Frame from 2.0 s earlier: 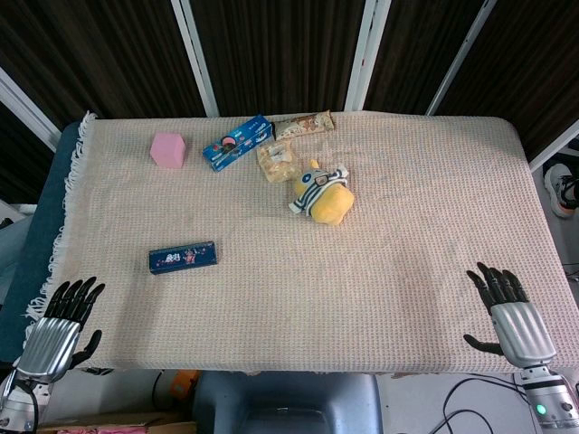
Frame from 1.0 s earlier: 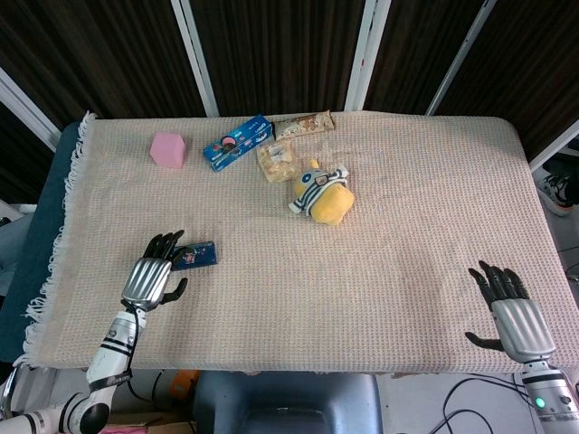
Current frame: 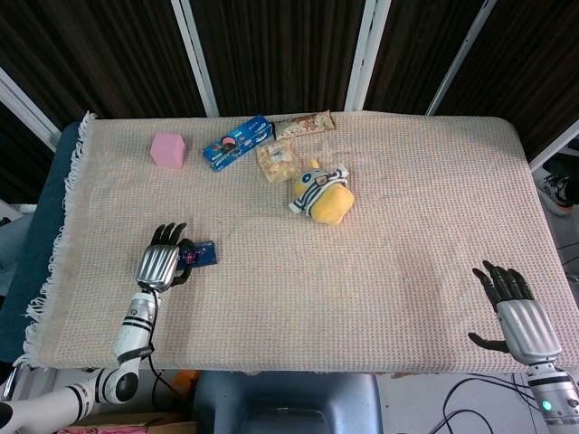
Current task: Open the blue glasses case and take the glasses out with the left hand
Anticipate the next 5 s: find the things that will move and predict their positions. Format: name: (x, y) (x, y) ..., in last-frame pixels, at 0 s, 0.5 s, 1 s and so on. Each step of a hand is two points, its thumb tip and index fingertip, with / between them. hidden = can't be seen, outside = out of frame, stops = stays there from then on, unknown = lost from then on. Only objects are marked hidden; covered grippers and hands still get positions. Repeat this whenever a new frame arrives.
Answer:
blue glasses case: (183, 258) (182, 257) (177, 253) (179, 251) (181, 247) (182, 241) (180, 244) (176, 249) (157, 270) (160, 297) (181, 310)
thin-framed glasses: hidden hidden hidden (182, 253) (183, 255) (183, 255) (182, 257) (180, 261) (166, 274) (172, 293) (186, 295)
left robot hand: (189, 266)/(194, 248) (188, 265)/(193, 248) (180, 263)/(184, 241) (184, 251)/(186, 232) (187, 234)/(189, 214) (183, 237)/(188, 210) (159, 258)/(168, 245) (147, 271)/(155, 259) (141, 306)/(150, 292) (167, 328)/(177, 317) (198, 320)/(211, 303)

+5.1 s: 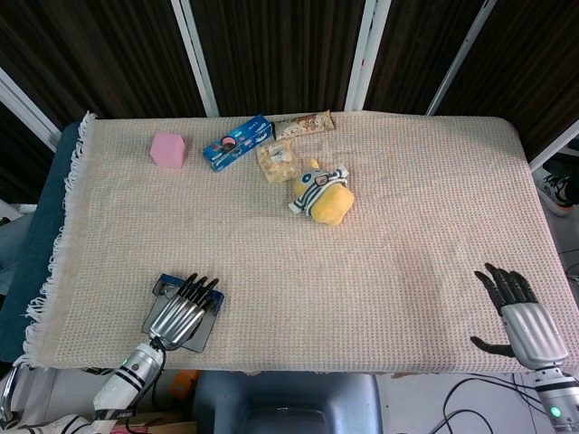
blue glasses case: (184, 312) (195, 303) (195, 303) (195, 303) (195, 303) (195, 303) (195, 304) (195, 299) (194, 286) (194, 280) (184, 260)
thin-framed glasses: (188, 295) (192, 286) (192, 286) (192, 286) (192, 286) (192, 286) (193, 286) (193, 282) (193, 276) (195, 301) (196, 310)
left robot hand: (202, 319)/(215, 301) (203, 298)/(216, 277) (198, 290)/(212, 266) (192, 284)/(202, 263) (190, 283)/(199, 265) (191, 283)/(198, 268) (192, 282)/(199, 270) (193, 277)/(200, 266) (192, 266)/(197, 256) (191, 262)/(197, 251) (178, 241)/(182, 230)

